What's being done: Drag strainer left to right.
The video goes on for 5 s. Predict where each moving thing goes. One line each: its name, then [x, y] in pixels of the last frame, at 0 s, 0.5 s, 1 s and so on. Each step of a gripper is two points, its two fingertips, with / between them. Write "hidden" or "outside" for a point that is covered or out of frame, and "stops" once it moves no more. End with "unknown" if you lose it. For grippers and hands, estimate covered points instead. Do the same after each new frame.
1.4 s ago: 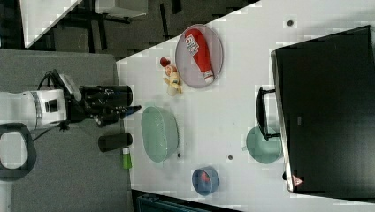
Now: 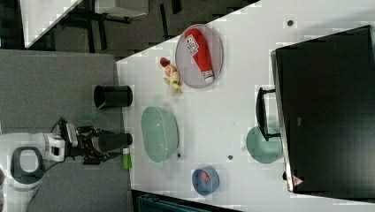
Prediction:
green oval strainer: [159, 134] [159, 134] [159, 134] [159, 134] [161, 132] [162, 131] [171, 132] [182, 133] [194, 132] [211, 126] [215, 125]
robot gripper: [115, 133]/[122, 153] [130, 129]/[136, 150] [145, 126]/[149, 147] [159, 122]/[163, 143] [161, 121]/[164, 142] [163, 120]/[165, 141] [173, 121]/[174, 142] [184, 121]/[184, 143] [197, 119]/[198, 142] [217, 112]/[217, 139] [196, 112]/[199, 139]

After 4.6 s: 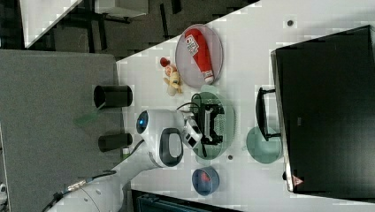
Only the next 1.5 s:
robot gripper: [219, 111]/[220, 139] [193, 112]/[196, 139] [167, 112]/[173, 140] [141, 112]/[150, 140]

